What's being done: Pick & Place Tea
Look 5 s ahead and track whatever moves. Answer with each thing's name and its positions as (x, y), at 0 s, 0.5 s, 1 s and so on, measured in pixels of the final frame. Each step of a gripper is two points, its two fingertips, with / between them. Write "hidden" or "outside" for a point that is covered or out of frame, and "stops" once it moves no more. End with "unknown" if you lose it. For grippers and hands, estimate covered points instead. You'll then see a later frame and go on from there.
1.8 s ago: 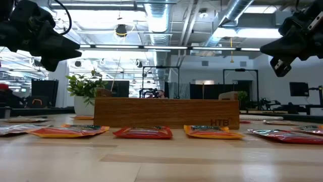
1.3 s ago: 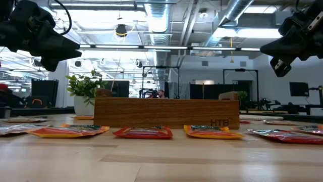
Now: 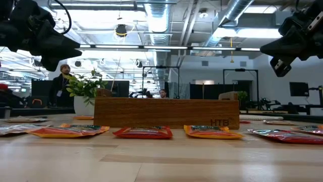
robot's left gripper: (82, 51)/(80, 45) (80, 7)/outside (87, 13)/(84, 3) (86, 10)/outside (86, 12)/(83, 2) (86, 10)/(83, 1) outside (95, 8)/(95, 1) (88, 25)/(85, 18) (90, 36)/(87, 31) (92, 42)/(89, 37)
robot's right gripper: (260, 50)/(260, 50) (258, 21)/(258, 21) (262, 2)/(262, 2) outside stops

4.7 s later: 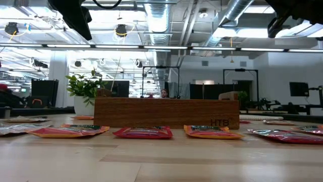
robot's left gripper: (91, 40)/(88, 35) (95, 42)/(93, 38) (95, 42)/(92, 38) (91, 44)/(87, 40) (93, 46)/(87, 43) (91, 60)/(90, 55) (105, 76)/(102, 71) (101, 103)/(94, 103) (101, 108)/(96, 108) (96, 117)/(91, 119) (96, 117)/(92, 119)

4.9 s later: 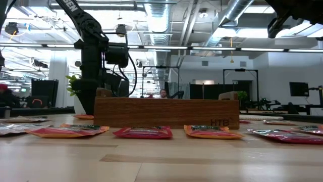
robot's left gripper: (96, 117)/(92, 119) (99, 116)/(95, 119) (100, 116)/(96, 119) (100, 116)/(96, 119) (99, 117)/(98, 118) (99, 117)/(98, 118) (99, 116)/(98, 117) (99, 116)/(98, 117) (98, 116)/(98, 117) (97, 113)/(96, 114) (99, 110)/(98, 110)

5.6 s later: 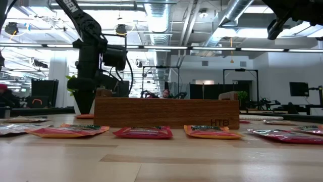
orange peach tea bag: (91, 117) (92, 116) (97, 115) (100, 108) (109, 88) (127, 63) (133, 61) (131, 74) (129, 86) (129, 93) (128, 97)
robot's left gripper: (86, 119)/(84, 120) (89, 120)/(88, 120) (90, 118)/(90, 118) (95, 104)/(95, 104) (101, 87)/(101, 87) (121, 54)/(121, 54) (136, 54)/(136, 54) (122, 69)/(122, 69) (120, 72)/(120, 72) (120, 79)/(120, 79) (120, 82)/(120, 82)

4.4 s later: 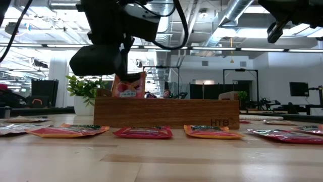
orange peach tea bag: (129, 92) (128, 96) (129, 99) (129, 102) (129, 104) stops
robot's left gripper: (121, 77)/(121, 77) (120, 82)/(120, 82) (122, 84)/(122, 84) (123, 84)/(122, 85) (121, 83)/(119, 88) (114, 55)/(113, 57) (93, 37)/(90, 31) (62, 93)/(57, 97) (70, 55)/(68, 52) (83, 72)/(86, 66) (76, 104)/(77, 103)

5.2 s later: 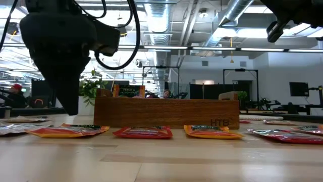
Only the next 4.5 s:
orange peach tea bag: (69, 131) (69, 131) (69, 129) (74, 128) (84, 127) (109, 74) (126, 54) (131, 82) (130, 86) (130, 89)
robot's left gripper: (74, 114)/(75, 115) (72, 122)/(73, 125) (69, 131)/(70, 133) (70, 133)/(70, 133) (75, 120)/(75, 120) (72, 80)/(72, 80) (127, 47)/(127, 47) (125, 67)/(125, 67) (122, 74)/(122, 74) (123, 74)/(123, 74)

